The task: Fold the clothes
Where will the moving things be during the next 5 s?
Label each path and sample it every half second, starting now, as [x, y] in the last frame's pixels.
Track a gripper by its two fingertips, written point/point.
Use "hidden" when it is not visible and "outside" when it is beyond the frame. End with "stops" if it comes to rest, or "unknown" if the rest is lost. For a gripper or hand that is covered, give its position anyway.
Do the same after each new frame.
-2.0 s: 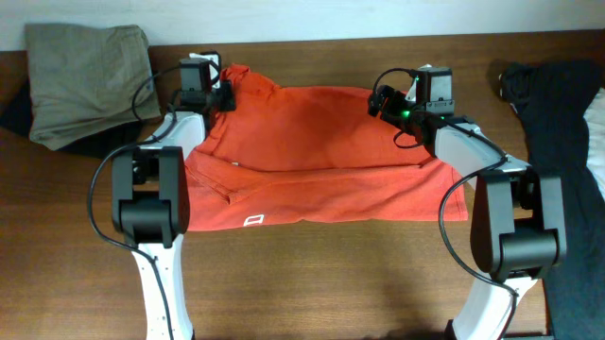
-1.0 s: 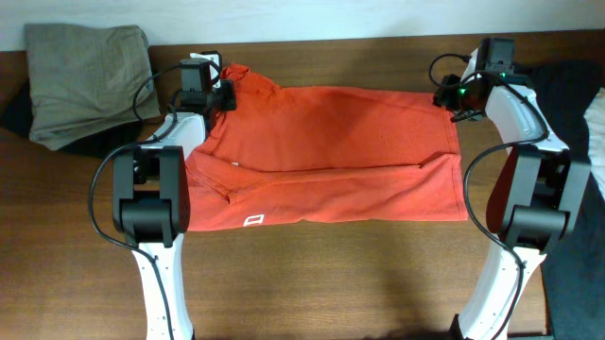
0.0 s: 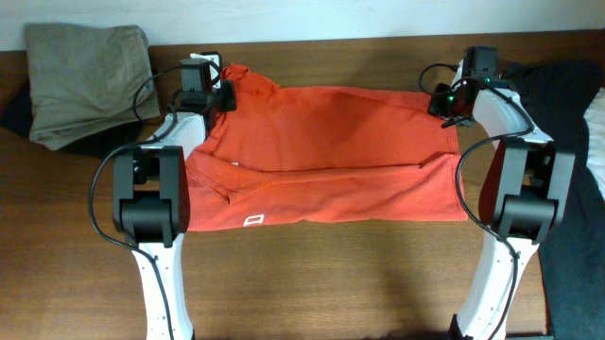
red T-shirt with white lettering: [320, 155] [320, 155] [316, 161] [312, 168] [310, 174] [308, 180] [307, 185] stops
robot's left gripper: [224, 85]/[224, 85] [223, 82]/[223, 82] [220, 72]/[220, 72] [201, 93]/[201, 93] [174, 157]/[174, 157] [169, 178]/[169, 178] [174, 199]/[177, 198] [182, 169]/[185, 168] [218, 168]/[218, 168] [200, 176]/[200, 176] [159, 185]/[159, 185]
robot's right gripper: [431, 106]/[443, 111] [437, 105]/[443, 107] [446, 106]/[446, 106] [466, 100]/[466, 101] [473, 124]/[473, 124] [486, 133]/[487, 133] [476, 154]/[486, 159] [466, 141]/[489, 152] [426, 171]/[436, 175] [430, 180]/[435, 182] [434, 183]/[435, 183]

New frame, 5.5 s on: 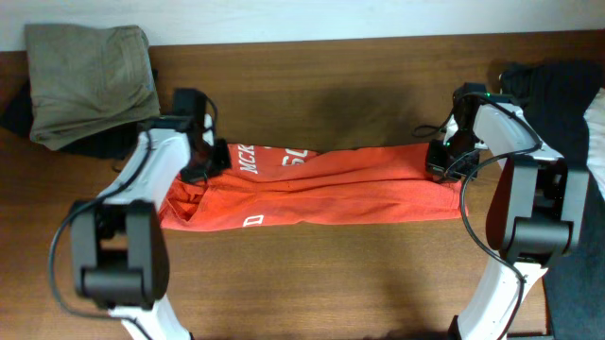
red T-shirt with white lettering: [307, 186] [306, 190] [308, 191] [310, 190] [310, 190] [310, 191] [321, 191] [291, 192] [284, 192] stops
robot's left gripper: [218, 169]/[218, 169] [194, 195]/[194, 195] [141, 160]/[141, 160] [132, 165]/[159, 153] [139, 173]/[169, 159] stops
robot's right gripper: [433, 180]/[435, 181] [431, 180]/[431, 180] [443, 148]/[454, 152] [477, 133]/[519, 150] [437, 156]/[469, 166] [443, 168]/[443, 168] [450, 162]/[450, 162] [353, 177]/[353, 177] [325, 185]/[338, 183] [353, 186]/[368, 185] [315, 221]/[337, 217]

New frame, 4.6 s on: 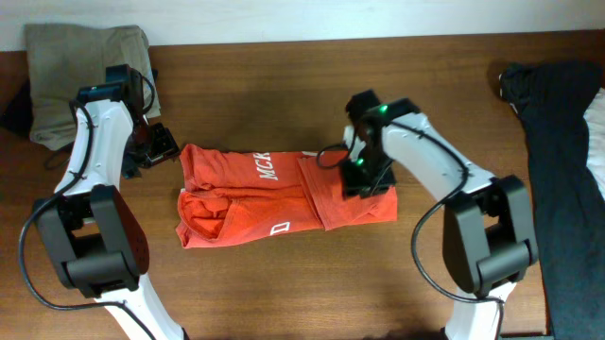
red T-shirt with white lettering: [284, 193] [284, 193] [282, 193] [282, 193] [282, 193] [282, 193] [282, 193] [282, 193] [282, 192] [282, 191] [257, 189]
robot's left gripper: [144, 172]/[173, 158] [144, 173]/[173, 158] [144, 173]/[173, 158] [144, 173]/[173, 158] [144, 173]/[174, 159] [150, 183]/[191, 165] [169, 186]/[200, 169] [180, 204]/[209, 187] [203, 197]/[218, 182] [218, 189]/[220, 188] [176, 195]/[177, 194]
robot's right gripper: [342, 200]/[359, 198] [317, 220]/[338, 216] [323, 223]/[329, 222] [317, 213]/[319, 212] [312, 202]/[334, 198] [404, 124]/[447, 133] [452, 117]/[493, 136] stops

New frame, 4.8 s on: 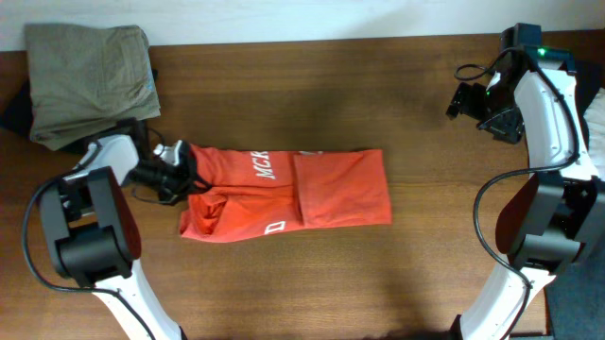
red T-shirt with white lettering: [283, 191] [217, 186] [244, 187] [260, 190] [272, 193] [276, 196] [273, 191] stops
robot's left gripper: [211, 190]/[211, 190] [142, 160]/[143, 160] [222, 146]/[223, 146] [272, 159]/[273, 159] [290, 168]/[297, 169] [309, 181]/[318, 182] [227, 152]/[271, 150] [253, 161]/[272, 160] [260, 179]/[260, 179] [284, 208]/[302, 212] [271, 169]/[292, 171]

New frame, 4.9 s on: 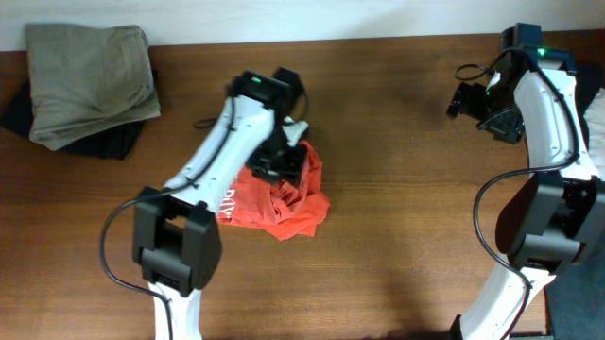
red T-shirt with white lettering: [273, 189] [275, 189] [280, 190] [285, 191] [287, 190] [287, 190] [289, 189] [290, 189] [290, 188] [290, 188] [295, 194]
robot's left gripper: [279, 180]/[299, 183] [285, 181]/[304, 183] [309, 183]/[309, 183] [338, 187]/[350, 190] [298, 141]/[334, 141] [320, 147]/[322, 146] [345, 148]/[360, 148] [328, 120]/[374, 128] [275, 192]/[320, 201] [309, 212]/[318, 214] [336, 240]/[338, 241]

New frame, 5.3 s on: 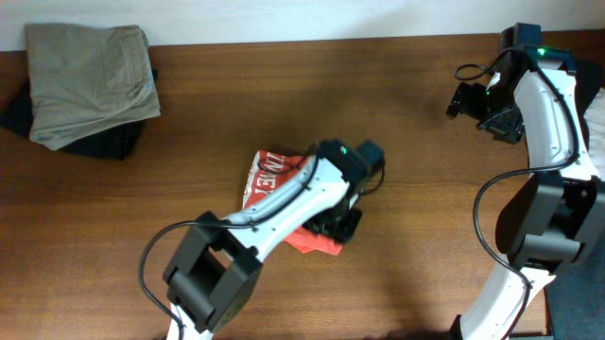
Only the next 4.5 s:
red T-shirt with white lettering: [298, 199] [300, 200] [300, 200] [301, 200] [301, 200] [301, 195] [243, 126] [167, 57] [128, 58] [97, 73]
robot's left gripper: [320, 238]/[337, 246] [260, 149]/[295, 148] [304, 182]/[334, 187] [308, 156]/[350, 168] [238, 176]/[273, 168] [276, 193]/[284, 190] [206, 107]/[209, 107] [131, 40]/[135, 39] [121, 15]/[125, 13] [56, 77]/[69, 71]

